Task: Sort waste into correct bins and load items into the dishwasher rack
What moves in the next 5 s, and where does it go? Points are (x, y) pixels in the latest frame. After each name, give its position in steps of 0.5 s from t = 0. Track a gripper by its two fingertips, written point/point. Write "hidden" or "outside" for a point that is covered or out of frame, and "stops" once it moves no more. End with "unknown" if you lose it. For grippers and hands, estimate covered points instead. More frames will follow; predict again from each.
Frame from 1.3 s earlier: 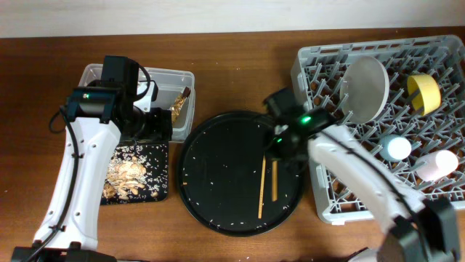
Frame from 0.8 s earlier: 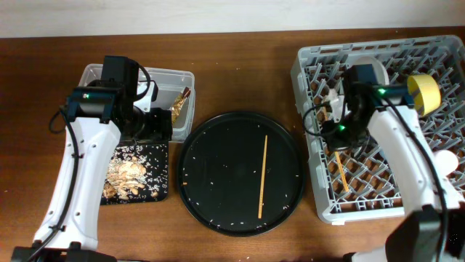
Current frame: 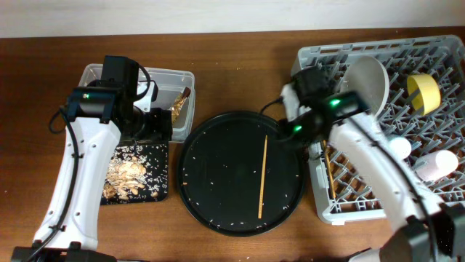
wooden chopstick: (262, 177) (265, 178) (289, 156) (320, 127) (324, 145) (325, 153) stops
robot's left gripper: (140, 134)/(171, 132) (140, 134)/(171, 132) (140, 134)/(171, 132) (140, 134)/(171, 133) (137, 135)/(175, 132) (133, 146)/(172, 144) (125, 191)/(165, 192) (125, 197)/(166, 197) stops
robot's right gripper: (278, 141)/(291, 138) (258, 178)/(271, 176) (275, 165)/(276, 165) (337, 137)/(337, 137) (329, 134)/(344, 133) (328, 136)/(363, 138) (333, 166)/(371, 165) (327, 169)/(363, 169) (327, 168)/(369, 158) (326, 159)/(366, 154) (325, 162)/(363, 157)

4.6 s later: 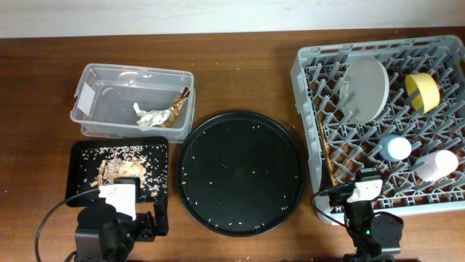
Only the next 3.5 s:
robot's left gripper: (125, 197)/(166, 198) (125, 197)/(166, 198) (122, 196)/(163, 195) (118, 160)/(159, 160) (124, 165)/(164, 166) stops

